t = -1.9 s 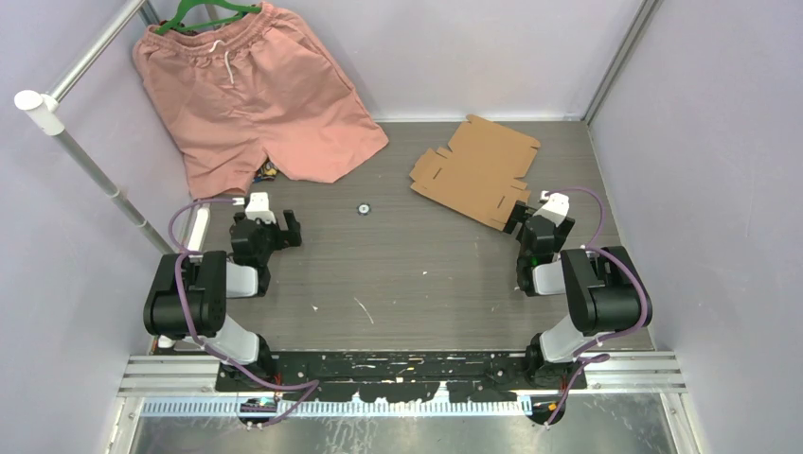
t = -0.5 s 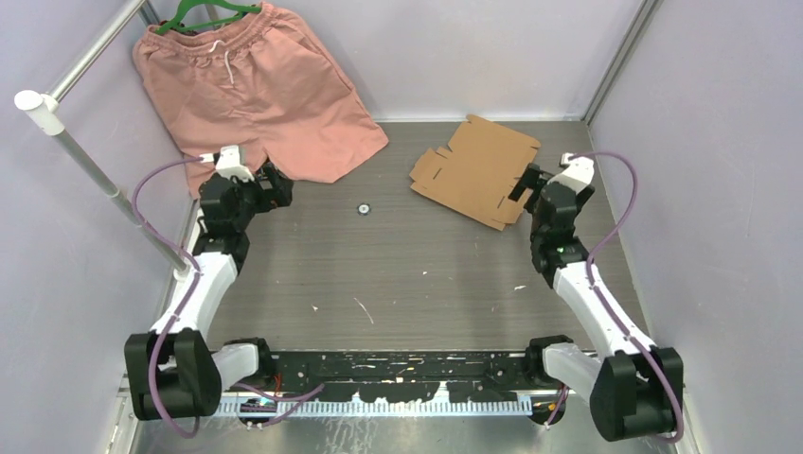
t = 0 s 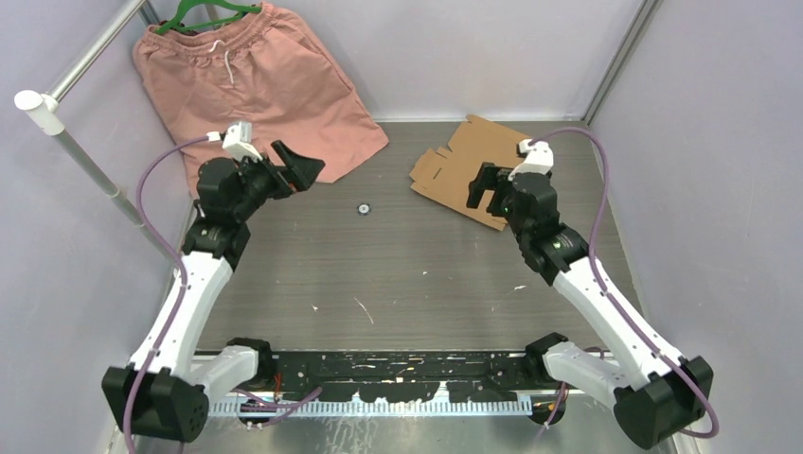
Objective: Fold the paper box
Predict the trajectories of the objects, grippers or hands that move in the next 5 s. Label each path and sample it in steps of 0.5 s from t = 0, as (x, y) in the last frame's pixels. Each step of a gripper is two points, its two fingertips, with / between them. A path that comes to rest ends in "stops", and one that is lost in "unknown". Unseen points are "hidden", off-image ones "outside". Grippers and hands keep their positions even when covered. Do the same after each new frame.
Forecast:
small round poker chip: (364, 208) (364, 208) (364, 208) (364, 208) (364, 208) (364, 208) hidden hidden hidden (279, 251) (276, 251)
robot's left gripper: (295, 170)/(323, 162) (342, 191)/(371, 184) (361, 195)/(367, 194) (367, 193)/(377, 193) (359, 201)/(377, 200) (356, 203)/(374, 203) (354, 208)/(372, 208) (358, 209)/(370, 209) (335, 230)/(348, 230) (288, 251)/(302, 248) (266, 250)/(283, 242)
robot's right gripper: (471, 184)/(510, 188) (428, 204)/(464, 201) (430, 192)/(464, 191) (436, 207)/(470, 206) (441, 215)/(475, 214) (439, 217)/(472, 217) (436, 218)/(469, 219) (436, 219)/(469, 220) (435, 220)/(467, 221) (429, 219)/(460, 221) (427, 218)/(458, 221)

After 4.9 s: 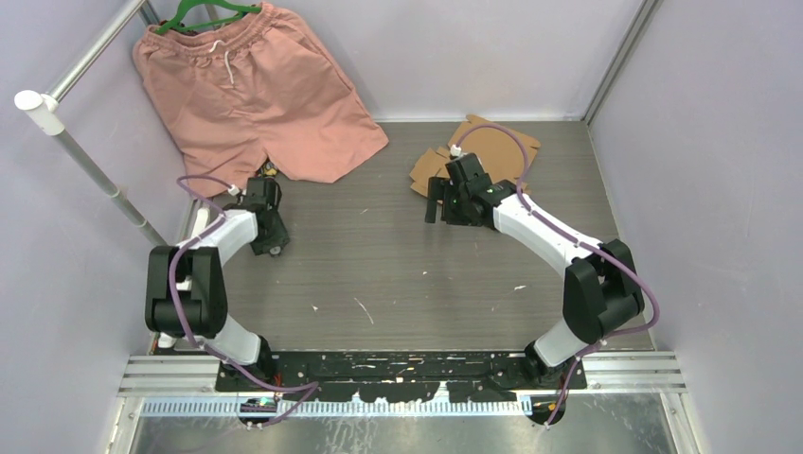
robot's left gripper: (267, 250)/(281, 244) (269, 247)/(295, 235) (294, 246)/(327, 234) (302, 246)/(334, 236) (304, 248)/(337, 237) (304, 248)/(337, 238) (316, 241)/(349, 232) (340, 212)/(372, 206) (341, 219)/(374, 214) stops
robot's right gripper: (428, 219)/(459, 221) (434, 199)/(464, 202) (441, 212)/(467, 206) (450, 207)/(469, 200) (463, 203)/(468, 201) (465, 206)/(467, 205) (440, 230)/(462, 224) (529, 176)/(544, 192) (529, 186)/(540, 203) (533, 190)/(545, 206) (529, 194)/(539, 208)

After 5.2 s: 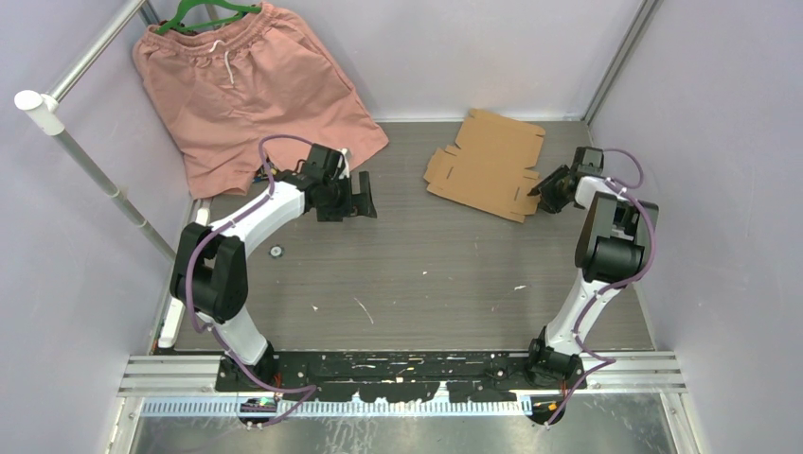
brown cardboard box blank: (488, 166) (479, 168) (462, 184) (429, 221) (415, 246) (406, 255) (403, 256) stops
robot's left gripper: (343, 219)/(375, 214) (342, 226)/(374, 221) (333, 220)/(364, 214) (320, 240)/(350, 229) (308, 265)/(339, 254) (311, 277)/(344, 265) (317, 280)/(351, 271) (328, 281)/(349, 276) (337, 280)/(353, 276) (344, 274)/(360, 270) (351, 274)/(367, 271)
robot's right gripper: (529, 194)/(536, 204) (522, 199)/(524, 201) (504, 210)/(506, 211) (479, 238)/(481, 238) (464, 263)/(465, 263) (461, 270)/(463, 270) (459, 271)/(461, 272) (458, 276)/(460, 276) (455, 270)/(457, 270) stops

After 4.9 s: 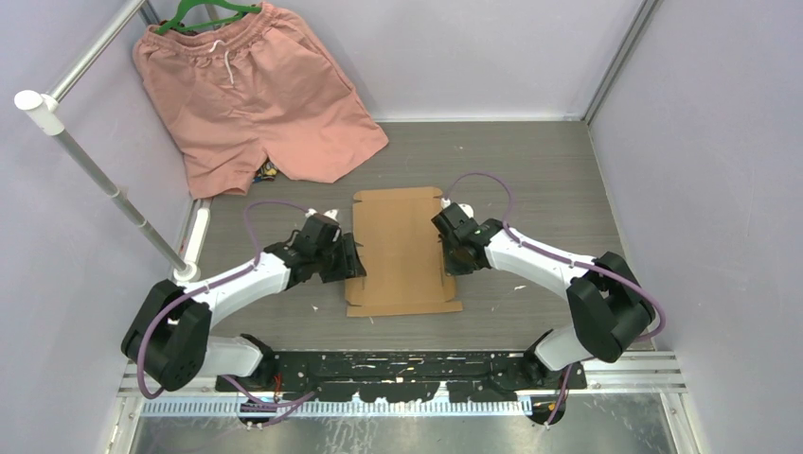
robot's left gripper: (349, 275)/(365, 272) (365, 271)/(381, 269) (368, 272)/(384, 272) (368, 273)/(384, 272) (350, 261)/(376, 261) (319, 247)/(345, 239) (323, 254)/(346, 246) (328, 239)/(350, 231) (326, 207)/(352, 198) (337, 189)/(361, 179) (341, 192)/(364, 185)
robot's right gripper: (451, 273)/(453, 273) (447, 272)/(448, 271) (442, 270)/(443, 269) (435, 268)/(437, 267) (429, 249)/(448, 243) (449, 225)/(462, 226) (443, 225)/(457, 227) (434, 209)/(450, 211) (426, 215)/(441, 216) (416, 275)/(423, 275) (417, 280)/(424, 279)

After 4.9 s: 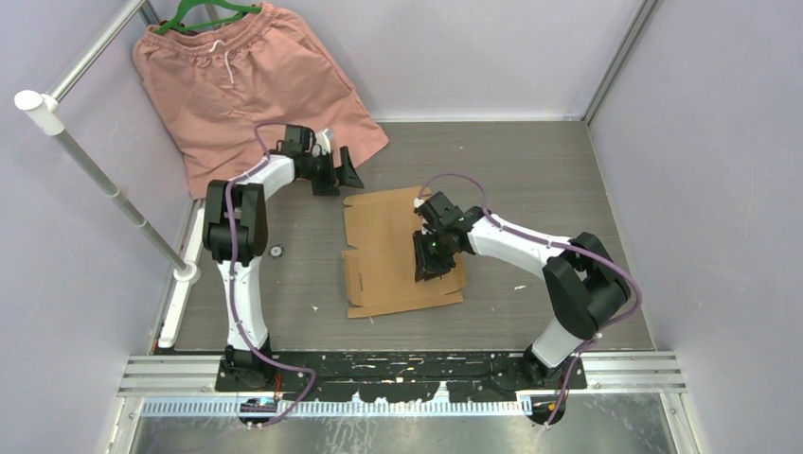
robot's left gripper: (341, 193)/(363, 185) (359, 194)/(379, 192) (362, 199)/(375, 198) (356, 204)/(367, 203) (357, 207)/(364, 206) (351, 203)/(369, 204) (344, 203)/(363, 202) (351, 201)/(368, 200) (357, 207)/(366, 206) (360, 210)/(361, 211) (361, 200)/(362, 200)

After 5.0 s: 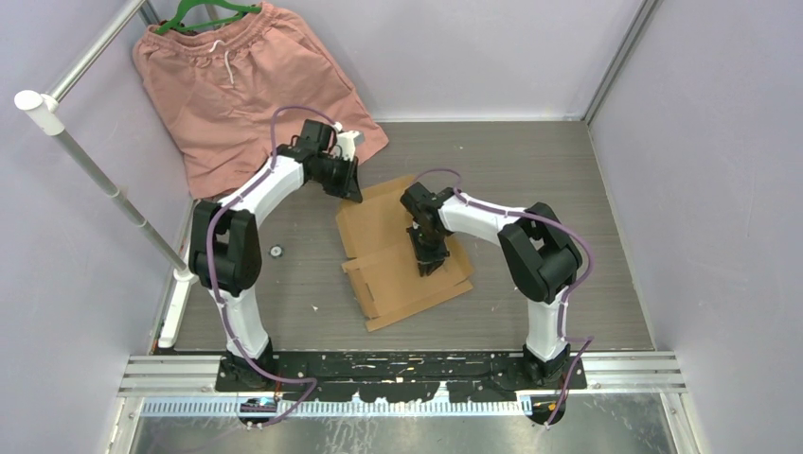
brown cardboard box blank: (400, 255) (400, 246) (401, 239) (398, 241) (399, 238) (394, 232) (390, 226) (392, 227) (388, 225) (384, 224) (380, 223)
robot's left gripper: (361, 200)/(362, 200) (354, 198)/(356, 198) (349, 195)/(350, 196) (350, 214)/(357, 216) (359, 214)/(367, 215) (359, 210)/(360, 210) (362, 207)/(363, 207) (377, 209)/(378, 209) (374, 208)/(384, 211) (363, 204)/(379, 209) (357, 194)/(359, 195)
robot's right gripper: (423, 273)/(428, 273) (414, 255)/(422, 254) (418, 248)/(428, 248) (421, 258)/(431, 258) (420, 256)/(429, 256) (416, 248)/(422, 248) (409, 242)/(414, 242) (403, 237)/(409, 238) (400, 235)/(405, 236) stops

